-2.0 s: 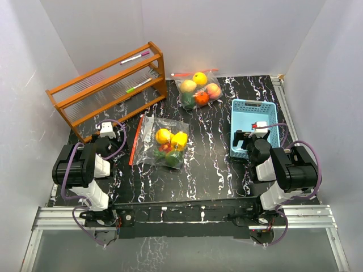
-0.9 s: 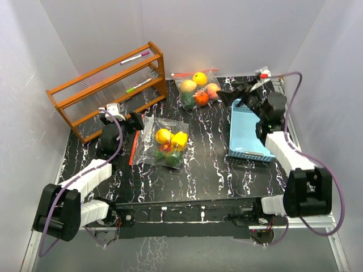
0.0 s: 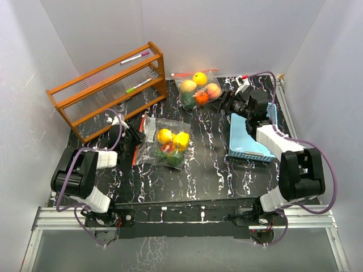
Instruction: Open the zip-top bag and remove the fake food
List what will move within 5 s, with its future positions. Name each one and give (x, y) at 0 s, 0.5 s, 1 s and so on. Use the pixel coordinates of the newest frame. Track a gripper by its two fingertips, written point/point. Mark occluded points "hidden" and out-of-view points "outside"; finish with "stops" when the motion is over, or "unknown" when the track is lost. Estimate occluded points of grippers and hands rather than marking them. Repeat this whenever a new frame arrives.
zip-top bag with yellow and green fake food: (163, 142) (173, 134) (175, 132) (176, 129) (175, 130) (177, 130) (179, 133) (180, 136) stops
robot's left gripper: (141, 136)/(145, 134) (158, 120)/(159, 119) (172, 97)/(172, 98) (177, 112)/(177, 112) (177, 114)/(177, 114) (177, 115)/(177, 115) (181, 112)/(179, 115) (201, 109)/(199, 116) (202, 114)/(201, 118) stops
robot's right gripper: (204, 104)/(213, 103) (210, 106)/(216, 106) (212, 96)/(220, 95) (201, 103)/(212, 98) (196, 114)/(199, 106) (197, 115)/(197, 113) (197, 114)/(197, 113) (193, 123)/(193, 122) stops

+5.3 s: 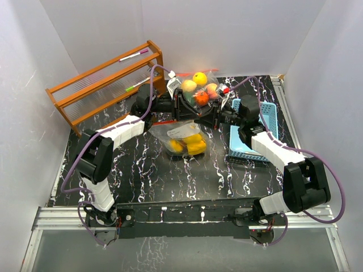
robot's left gripper: (201, 116)/(200, 118) (200, 115)/(200, 116) (193, 116)/(193, 117) (191, 112)/(192, 113) (191, 108)/(191, 109) (190, 109)/(190, 109) (188, 109)/(189, 110) (187, 108)/(187, 109) (185, 108)/(185, 108) (182, 109)/(183, 109) (181, 105)/(181, 106)
robot's right gripper: (194, 119)/(195, 118) (194, 118)/(195, 117) (205, 111)/(205, 110) (199, 109)/(206, 105) (185, 102)/(191, 103) (186, 102)/(187, 102) (189, 97)/(190, 98) (183, 99)/(190, 101) (183, 102)/(183, 102) (192, 98)/(193, 99) (180, 117)/(186, 111)

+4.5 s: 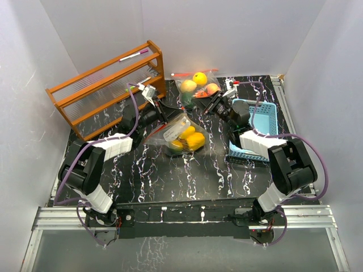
robot's right gripper: (192, 99)/(193, 99) (180, 117)/(186, 111) (179, 112)/(180, 112) (189, 107)/(189, 106) (185, 110)/(187, 105) (181, 109)/(181, 109) (182, 109)/(182, 108) (182, 109)/(182, 108) (182, 108)/(182, 108) (189, 106)/(189, 106) (179, 113)/(179, 109)

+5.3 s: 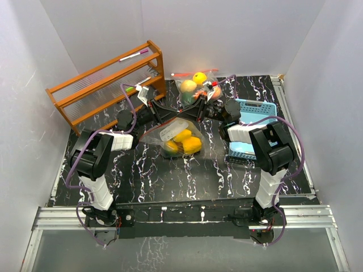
robot's right gripper: (177, 114)/(178, 112) (178, 116)/(178, 113) (178, 112)/(178, 112) (184, 105)/(185, 102) (170, 104)/(178, 105) (174, 106)/(180, 108) (176, 109)/(176, 109) (179, 107)/(179, 107) (179, 102)/(187, 105) (174, 109)/(175, 109) (178, 107)/(178, 107)

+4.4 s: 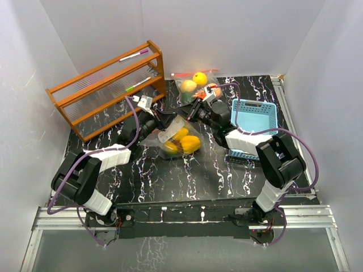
zip-top bag with yellow and green fake food: (173, 137) (175, 136) (178, 135) (177, 137) (174, 140) (174, 140) (174, 140) (181, 133) (192, 122) (190, 122) (189, 117)
robot's left gripper: (175, 113)/(176, 113) (175, 114)/(176, 114) (173, 118)/(174, 118) (167, 124)/(168, 124) (168, 124)/(170, 124) (170, 122)/(171, 123) (171, 121)/(172, 121) (169, 121)/(170, 121) (162, 130)/(163, 130) (164, 130)/(165, 130) (169, 118)/(170, 118)
robot's right gripper: (174, 109)/(175, 109) (176, 108)/(177, 108) (186, 102)/(186, 102) (200, 89)/(204, 91) (168, 112)/(173, 110) (173, 97)/(181, 93) (168, 115)/(168, 115) (178, 107)/(178, 107) (192, 90)/(193, 90) (185, 85)/(195, 82) (198, 115)/(201, 114)

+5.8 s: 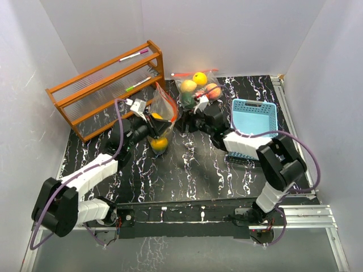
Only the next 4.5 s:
zip-top bag with yellow and green fake food: (162, 120) (164, 120) (165, 121) (164, 122) (164, 124) (166, 125) (169, 125) (170, 125) (171, 126) (174, 129)
robot's left gripper: (170, 122)/(171, 122) (172, 131)/(173, 131) (170, 129)/(171, 129) (162, 120)/(175, 122) (165, 117)/(178, 118) (171, 109)/(173, 109) (169, 107)/(170, 107) (165, 99)/(166, 99) (174, 104)/(175, 104) (181, 104)/(181, 104)
robot's right gripper: (173, 123)/(183, 121) (182, 114)/(194, 112) (181, 114)/(187, 113) (181, 113)/(182, 112) (175, 114)/(175, 114) (175, 116)/(176, 116) (183, 114)/(184, 114) (192, 113)/(195, 112) (190, 99)/(192, 98) (182, 120)/(183, 120)

